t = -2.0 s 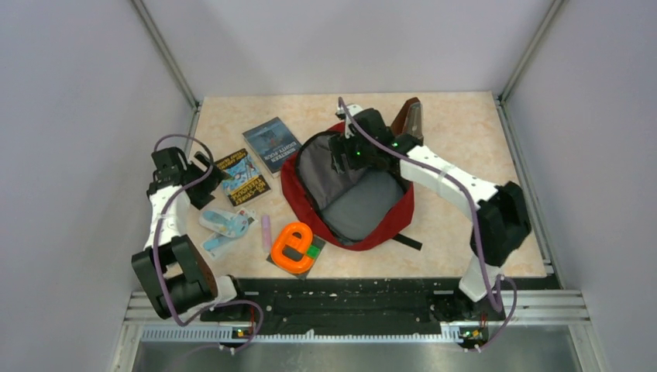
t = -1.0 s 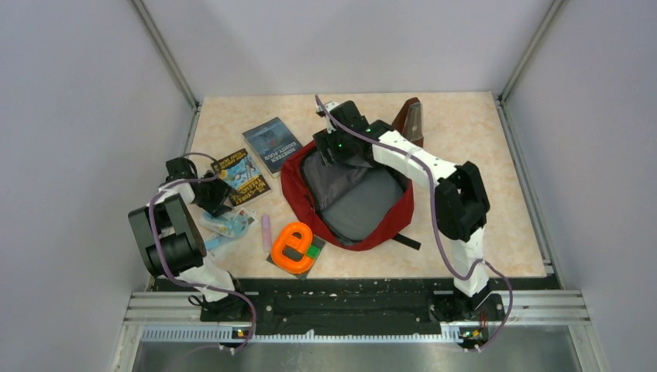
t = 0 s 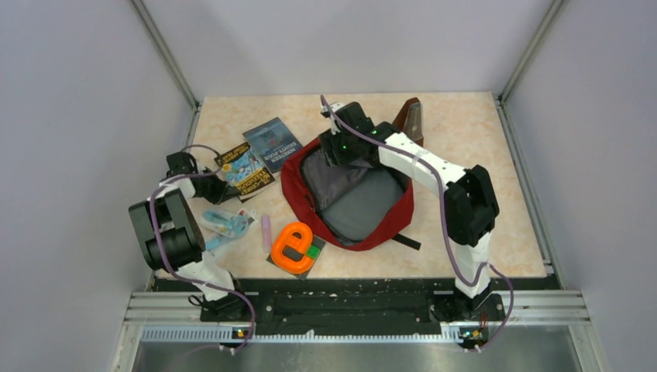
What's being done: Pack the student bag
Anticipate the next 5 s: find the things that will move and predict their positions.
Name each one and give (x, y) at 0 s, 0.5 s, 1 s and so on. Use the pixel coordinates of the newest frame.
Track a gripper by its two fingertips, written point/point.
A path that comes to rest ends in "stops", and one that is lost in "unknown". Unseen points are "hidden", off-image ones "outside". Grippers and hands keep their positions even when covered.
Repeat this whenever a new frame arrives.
yellow and black illustrated book: (244, 170) (247, 177) (250, 191) (250, 195) (250, 195) (250, 195) (252, 194) (250, 191) (247, 186) (259, 132) (327, 130)
robot's left gripper: (238, 191)/(238, 191) (234, 172)/(234, 172) (236, 159)/(236, 159) (225, 189)/(236, 173) (227, 207)/(238, 189) (227, 206)/(238, 190) (235, 204)/(240, 195) (234, 203)/(236, 199) (235, 199)/(236, 196) (218, 174)/(233, 161) (279, 172)/(296, 165)
robot's right gripper: (328, 164)/(342, 157) (330, 155)/(345, 149) (326, 156)/(342, 151) (311, 170)/(330, 164) (265, 185)/(283, 179) (267, 200)/(285, 197) (262, 203)/(278, 202) (259, 198)/(268, 199) (256, 192)/(258, 192) (255, 149)/(257, 148) (347, 117)/(350, 116)

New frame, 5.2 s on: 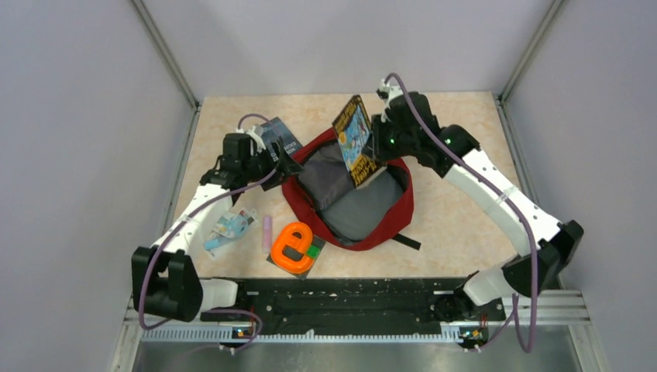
yellow and black illustrated book: (358, 142) (365, 170) (365, 176) (373, 190) (375, 200) (370, 199) (363, 196) (357, 193) (355, 175) (354, 172) (353, 184)
robot's left gripper: (287, 179)/(303, 169) (298, 191)/(313, 180) (309, 195)/(317, 189) (316, 168)/(316, 168) (318, 151)/(318, 151) stops
robot's right gripper: (365, 150)/(368, 150) (371, 181)/(374, 181) (369, 183)/(372, 184) (379, 196)/(382, 197) (383, 207)/(386, 208) (367, 200)/(369, 201) (358, 193)/(359, 194) (365, 193)/(367, 194) (360, 173)/(362, 175) (356, 168)/(357, 170) (364, 193)/(366, 194)

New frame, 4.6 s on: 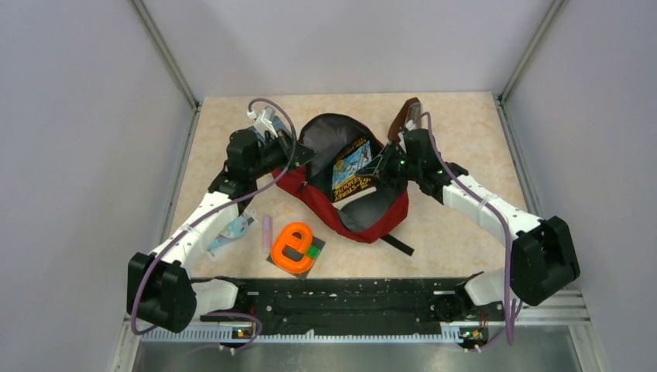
yellow and black illustrated book: (354, 173) (352, 188) (347, 170) (345, 166) (346, 172) stops
robot's left gripper: (318, 151)/(318, 151) (318, 153)/(319, 153) (319, 154)/(319, 154) (321, 153)/(321, 153) (317, 153)/(317, 153) (307, 170)/(307, 170) (283, 183)/(296, 171) (253, 166)/(265, 151) (257, 165)/(267, 151) (261, 167)/(271, 153) (266, 161)/(274, 149)
robot's right gripper: (358, 174)/(360, 176) (361, 191)/(363, 192) (354, 172)/(356, 174) (354, 166)/(355, 168) (348, 171)/(365, 181) (353, 160)/(375, 164) (347, 165)/(368, 160) (347, 154)/(369, 147) (350, 153)/(372, 145) stops

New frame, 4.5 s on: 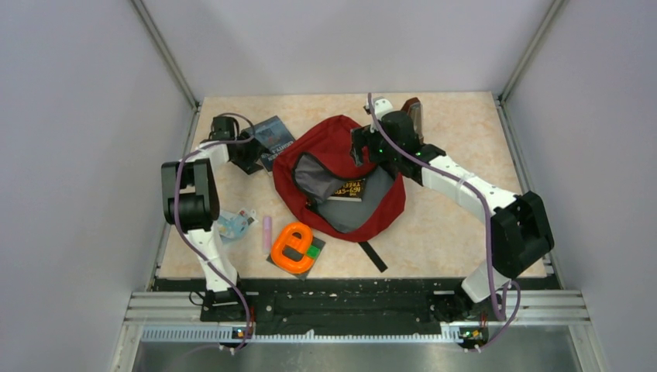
dark blue Nineteen Eighty-Four book: (272, 143) (273, 140) (275, 137) (276, 135) (254, 161) (248, 176) (250, 179) (254, 163) (262, 146) (278, 174) (289, 205)
robot's left gripper: (262, 166)/(271, 152) (267, 160)/(274, 147) (270, 156)/(277, 145) (272, 154)/(272, 154) (245, 183)/(245, 183) (244, 196)/(244, 196) (248, 192)/(248, 192) (246, 174)/(246, 174) (240, 142)/(240, 142) (279, 139)/(279, 139) (278, 163)/(278, 163)
robot's right gripper: (351, 153)/(374, 144) (352, 153)/(374, 145) (353, 154)/(375, 146) (354, 154)/(377, 146) (354, 154)/(377, 146) (353, 156)/(375, 148) (353, 160)/(375, 152) (351, 160)/(373, 152) (336, 147)/(358, 139) (324, 152)/(342, 152) (334, 167)/(353, 164)

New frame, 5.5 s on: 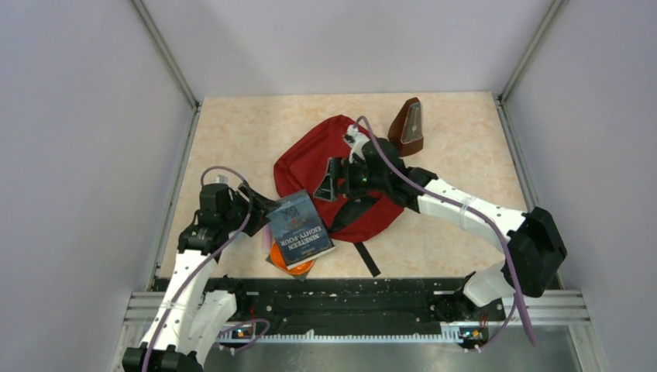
dark blue Nineteen Eighty-Four book: (300, 228) (299, 228) (299, 228) (293, 218) (294, 181) (312, 153) (336, 143) (361, 133) (426, 141) (434, 153) (396, 187)
robot's left gripper: (269, 218)/(279, 204) (273, 236)/(282, 221) (273, 237)/(282, 222) (279, 218)/(280, 216) (276, 168)/(278, 167) (283, 146)/(284, 145) (283, 144)/(284, 142) (304, 171)/(320, 168) (346, 196)/(366, 202) (362, 202)/(367, 203) (348, 153)/(348, 153)
robot's right gripper: (316, 194)/(336, 191) (309, 210)/(329, 202) (308, 208)/(328, 198) (311, 197)/(332, 187) (328, 153)/(346, 151) (315, 156)/(323, 156) (315, 148)/(315, 148) (367, 131)/(370, 131) (434, 139)/(437, 140) (441, 150)/(444, 150) (399, 188)/(402, 190)

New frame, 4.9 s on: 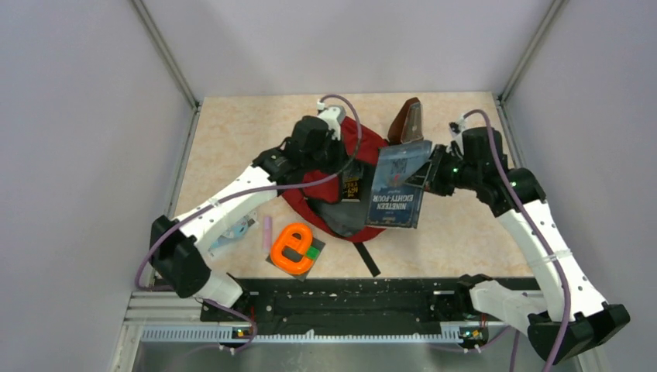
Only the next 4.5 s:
dark blue Nineteen Eighty-Four book: (399, 185) (376, 197) (376, 180) (367, 170) (357, 170) (354, 170) (350, 171) (351, 171) hidden hidden
robot's left gripper: (352, 162)/(352, 162) (340, 143)/(340, 143) (338, 153)/(338, 153) (343, 154)/(343, 154) (343, 154)/(343, 154) (337, 154)/(337, 154) (302, 141)/(302, 141) (310, 159)/(324, 155) (286, 191)/(307, 189) (294, 204)/(310, 204)
robot's right gripper: (406, 182)/(409, 183) (385, 192)/(387, 194) (383, 176)/(385, 177) (373, 160)/(375, 162) (360, 164)/(362, 165) (351, 162)/(372, 168) (378, 161)/(406, 164) (391, 169)/(421, 173) (406, 166)/(435, 172) (386, 171)/(411, 178)

